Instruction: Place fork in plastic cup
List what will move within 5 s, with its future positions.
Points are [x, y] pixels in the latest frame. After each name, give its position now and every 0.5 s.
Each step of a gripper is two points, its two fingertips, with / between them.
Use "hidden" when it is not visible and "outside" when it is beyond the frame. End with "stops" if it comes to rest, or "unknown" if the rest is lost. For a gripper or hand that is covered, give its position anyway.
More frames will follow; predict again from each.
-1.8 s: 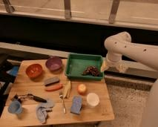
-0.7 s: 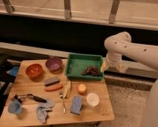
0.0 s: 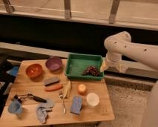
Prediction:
robot's right gripper: [104, 71]/[121, 70] [103, 71]/[121, 70] [93, 71]/[110, 69] [79, 73]/[95, 68] [63, 78]/[80, 71] [63, 78]/[80, 71] [53, 82]/[69, 73] [41, 92]/[56, 79] [42, 91]/[56, 79] [43, 91]/[57, 79] [46, 93]/[59, 82]

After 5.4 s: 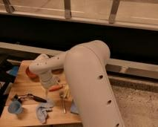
metal fork: [63, 102] [63, 102] [63, 102] [63, 102] [63, 102] [63, 102] [64, 102] [63, 100] [59, 96] [55, 92] [55, 88]
robot's right gripper: [48, 97]/[61, 86] [49, 99]/[62, 89] [52, 99]/[65, 91] [54, 98]/[67, 90] [57, 97]/[66, 92] [60, 94]/[61, 93] [61, 94]/[62, 93] [60, 91]/[61, 91] [60, 85]/[61, 84] [58, 82]/[59, 82] [58, 80]/[59, 79]

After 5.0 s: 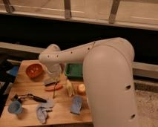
metal fork: [55, 88] [53, 84] [47, 84] [37, 88] [26, 90] [21, 90] [19, 90] [14, 94] [12, 99] [13, 102] [14, 103]
robot's right gripper: [58, 80]/[59, 79] [57, 74]/[58, 74] [51, 75]/[52, 74] [41, 79]/[42, 78] [24, 81]/[25, 80] [25, 81]/[26, 80] [21, 80]/[22, 79] [14, 84]/[15, 83] [11, 91]/[11, 90] [12, 93]/[13, 92] [15, 93]/[16, 92]

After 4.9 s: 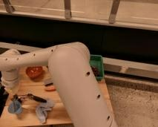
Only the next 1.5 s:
robot's right gripper: [15, 93]/[16, 92] [18, 93]/[19, 93] [17, 96]/[20, 92] [13, 100]/[24, 89]

